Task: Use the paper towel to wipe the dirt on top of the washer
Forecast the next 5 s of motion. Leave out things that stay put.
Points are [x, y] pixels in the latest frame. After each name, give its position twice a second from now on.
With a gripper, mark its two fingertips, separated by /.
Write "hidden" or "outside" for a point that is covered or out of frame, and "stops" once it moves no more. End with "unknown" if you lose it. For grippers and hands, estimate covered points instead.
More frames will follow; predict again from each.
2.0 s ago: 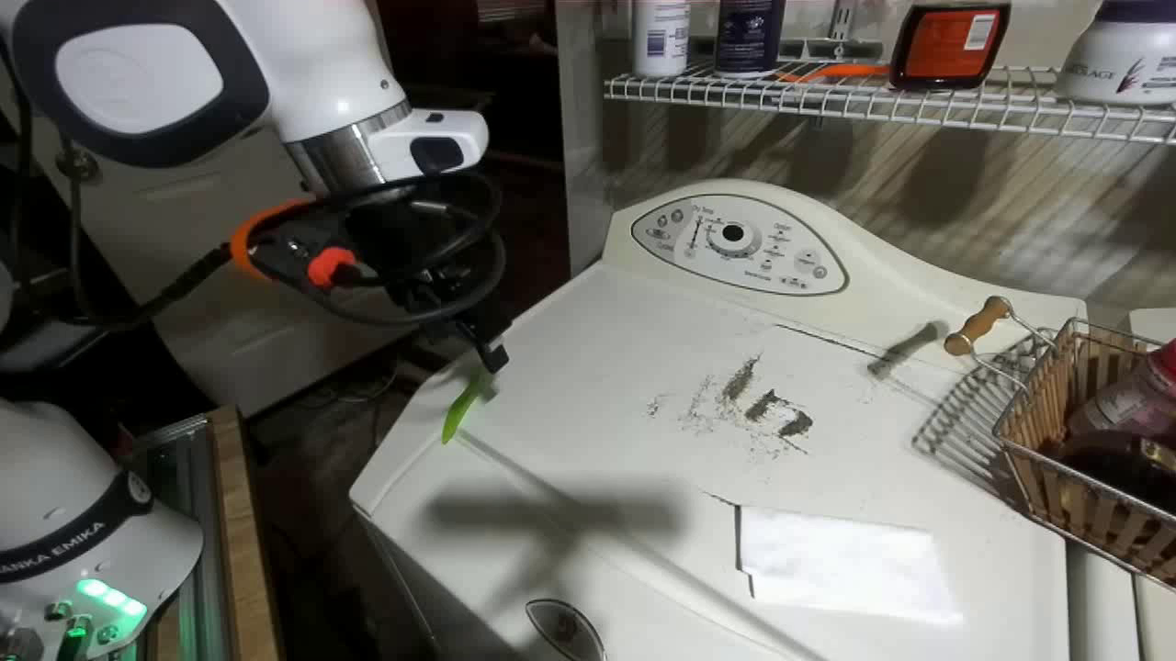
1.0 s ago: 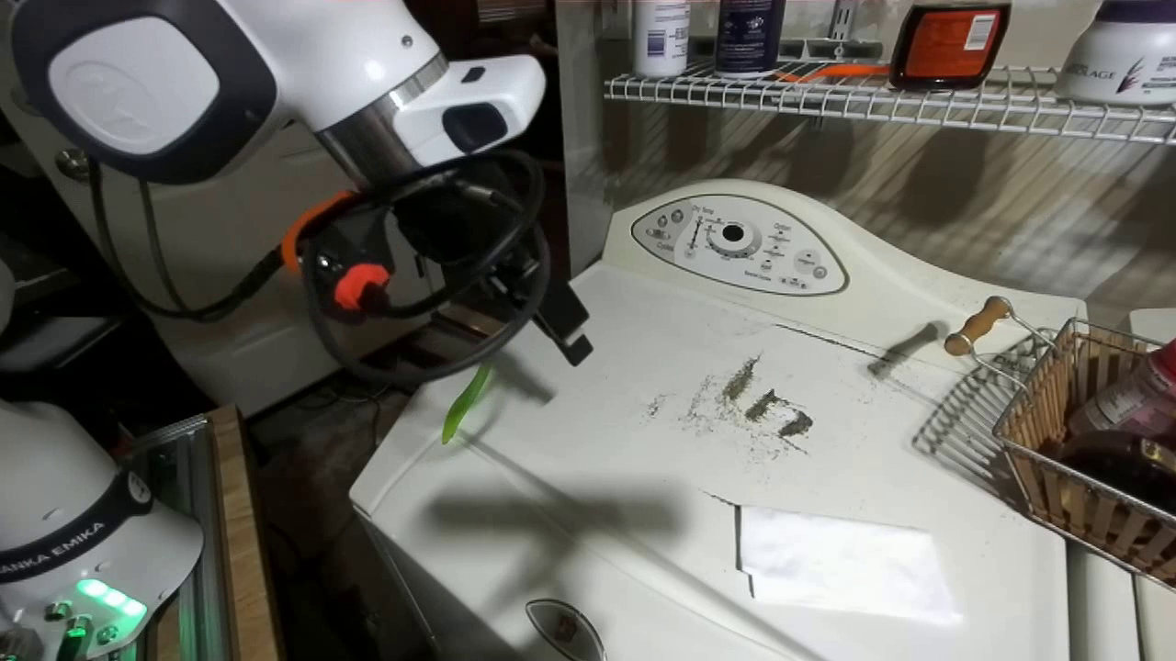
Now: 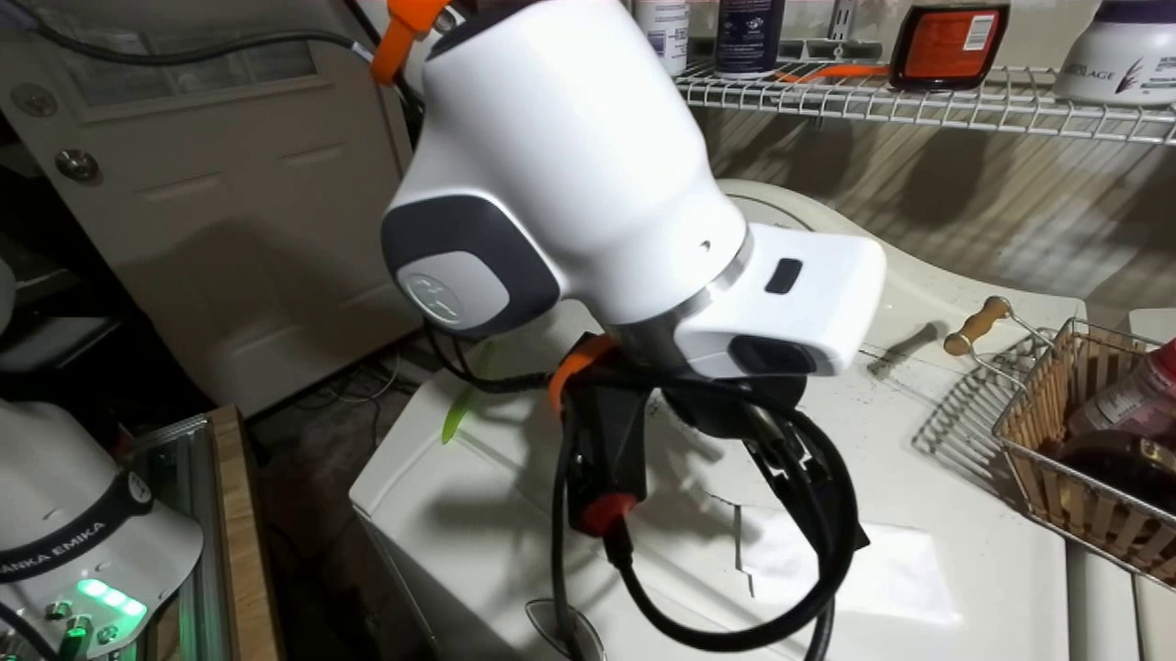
white paper towel: [845, 564] [845, 564] [845, 564] [845, 564] [845, 564] [862, 575] [893, 560] [977, 562] [991, 613] [954, 623] [899, 561]
gripper: [845, 545]/[785, 451] [844, 539]/[790, 447] [891, 597]/[834, 494] [888, 621]/[840, 533] [881, 614]/[833, 538] [881, 603]/[861, 572] [890, 558]/[888, 554] [978, 549]/[974, 545] [983, 597]/[979, 593] [938, 644]/[934, 640] [896, 554]/[894, 551]

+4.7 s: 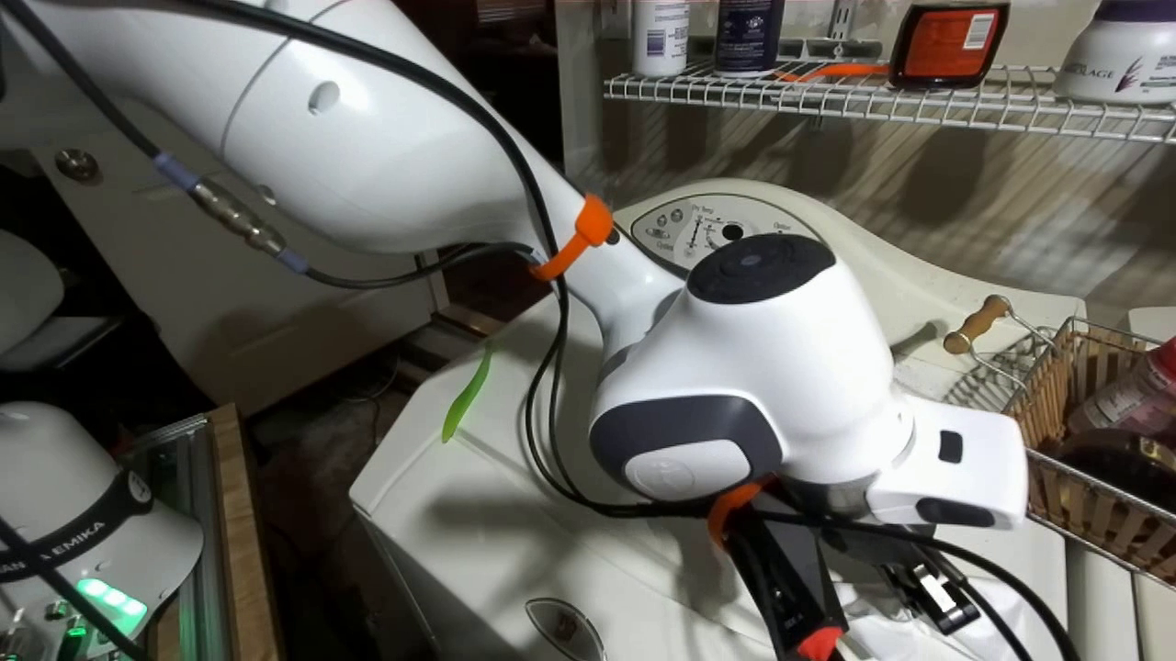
white paper towel: [924, 608] [878, 520] [844, 479] [813, 444] [794, 433] [776, 422] [773, 434] [795, 482] [783, 562] [768, 557] [750, 504]
gripper: [919, 609]/[916, 606] [878, 515]/[875, 513] [848, 469]/[846, 467] [821, 442]/[819, 440] [785, 417]/[783, 416] [760, 406]/[758, 405] [766, 421]/[764, 420] [797, 458]/[795, 456] [796, 568]/[794, 564] [775, 556]/[773, 553] [755, 485]/[753, 482]

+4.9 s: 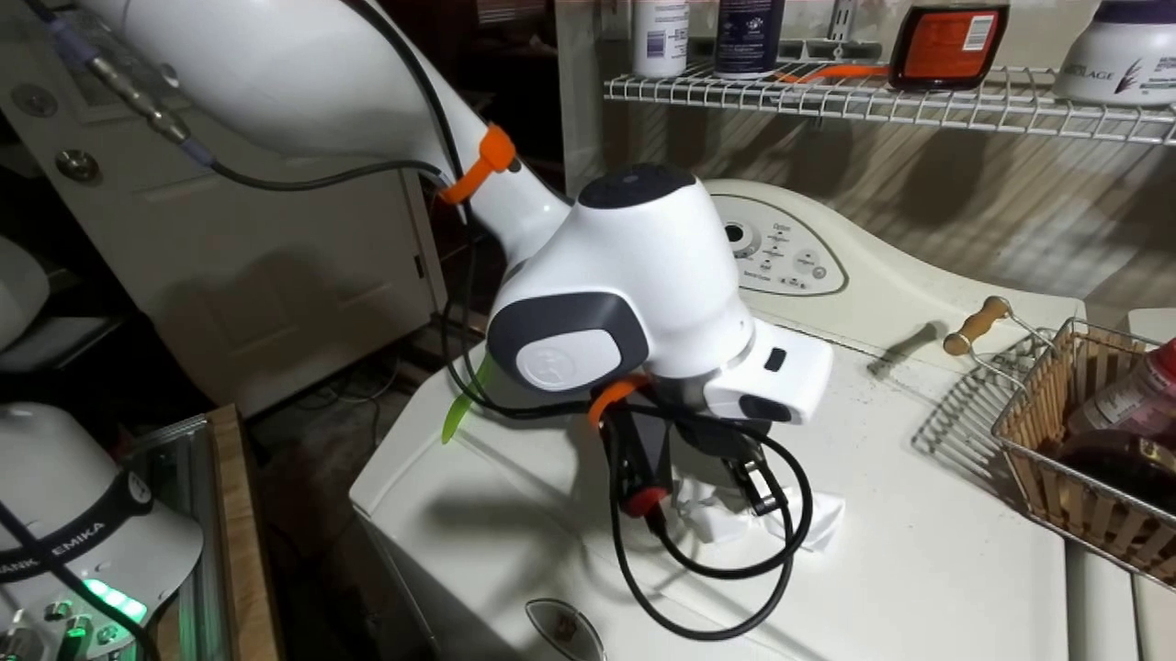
white paper towel: [752, 514] [747, 474] [743, 434] [746, 440] [737, 508] [709, 546] [695, 507] [696, 462] [699, 430] [701, 410] [720, 406]
gripper: [762, 510]/[761, 507] [738, 430]/[737, 428] [731, 400]/[729, 398] [755, 417]/[753, 415] [750, 517]/[749, 514] [705, 541]/[705, 538] [699, 509]/[698, 506] [701, 459]/[700, 457] [701, 418]/[700, 416] [700, 393]/[699, 391] [724, 381]/[723, 378]

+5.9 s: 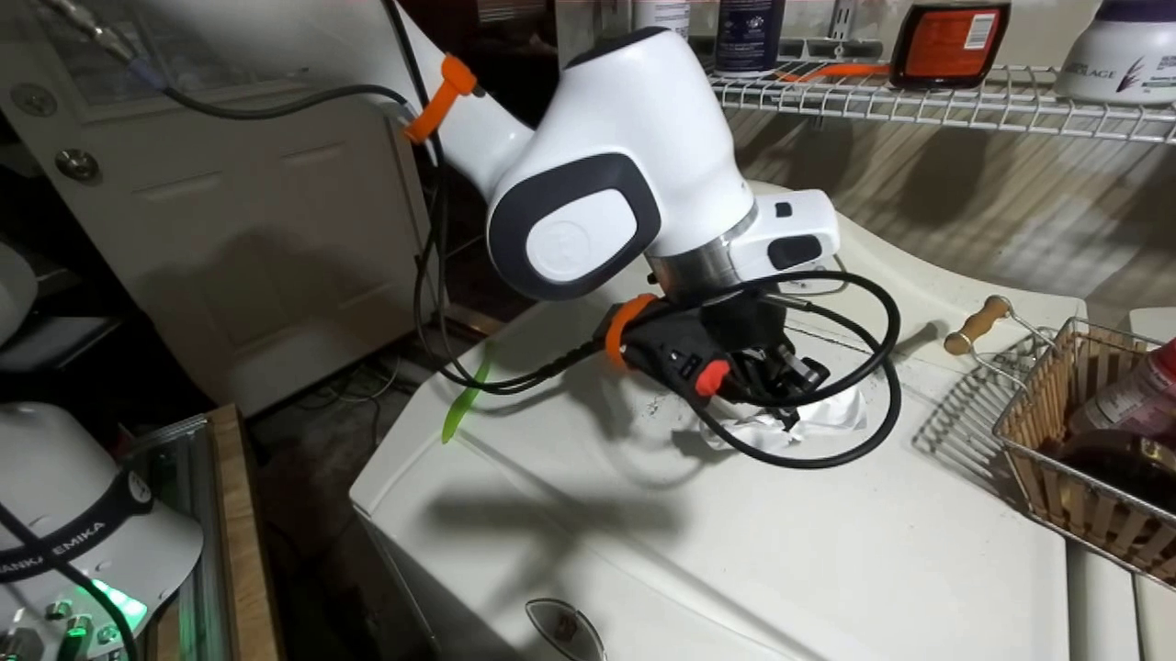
white paper towel: [781, 424] [815, 429] [851, 401] [903, 408] [948, 434] [972, 455] [981, 466] [986, 476] [990, 485] [978, 474] [961, 452]
gripper: [789, 424]/[787, 423] [819, 435]/[816, 434] [856, 407]/[853, 408] [898, 411]/[894, 412] [952, 434]/[949, 436] [977, 443]/[973, 445] [996, 448]/[993, 450] [1012, 459]/[1009, 461] [1006, 467]/[1003, 469] [986, 458]/[983, 459] [961, 435]/[959, 437]

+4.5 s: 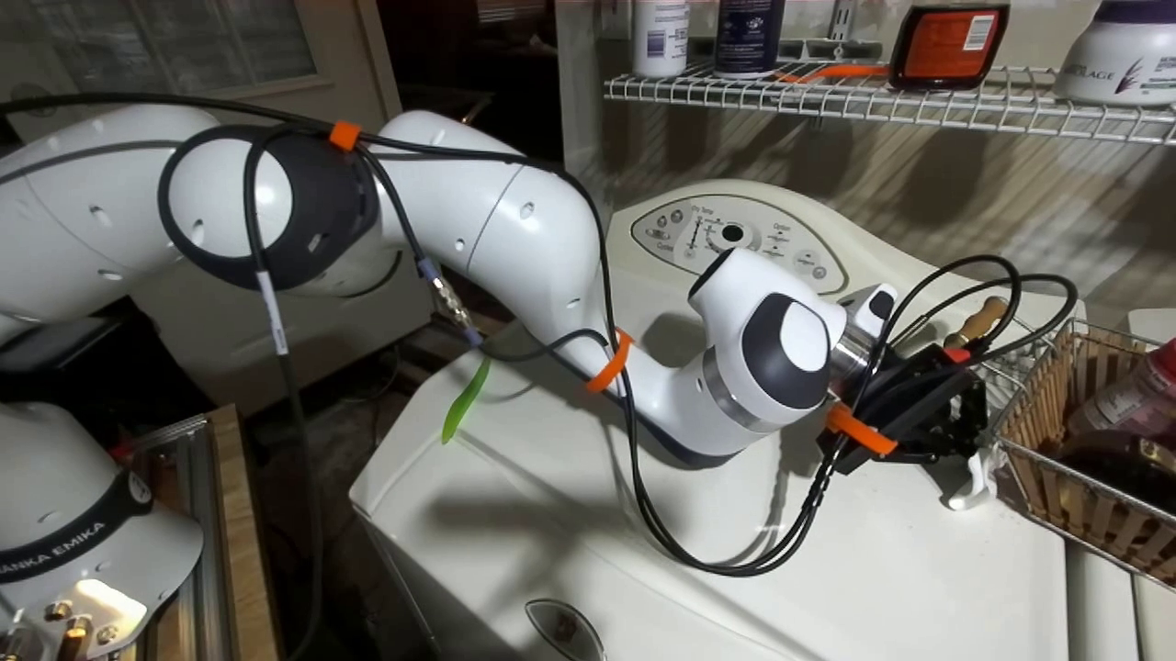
white paper towel: [978, 474] [959, 451] [933, 439] [898, 424] [866, 414] [833, 406] [790, 398] [776, 391] [815, 394] [852, 396] [893, 383]
gripper: [984, 456]/[981, 458] [960, 434]/[957, 435] [938, 427]/[935, 428] [901, 413]/[898, 414] [873, 406]/[870, 406] [838, 397]/[835, 398] [797, 390]/[794, 390] [767, 384]/[765, 384] [818, 378]/[816, 378] [856, 384]/[854, 386] [916, 360]/[914, 362]

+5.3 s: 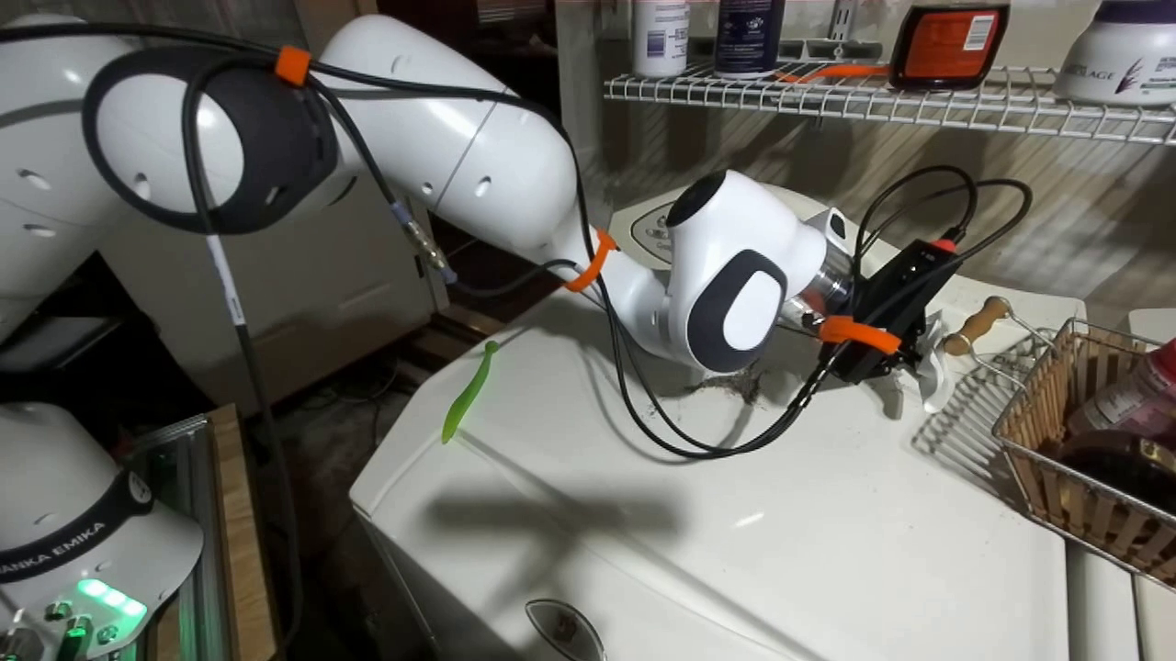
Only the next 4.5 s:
white paper towel: [921, 375] [934, 376] [940, 384] [936, 388] [931, 391] [926, 395] [913, 392] [899, 390] [864, 390] [822, 391]
gripper: [919, 363]/[917, 366] [930, 357]/[928, 359] [937, 365]/[934, 367] [930, 374]/[927, 376] [926, 381]/[923, 382] [919, 383]/[916, 384] [922, 393]/[919, 394] [897, 385]/[894, 386] [851, 383]/[849, 384] [807, 385]/[805, 386]

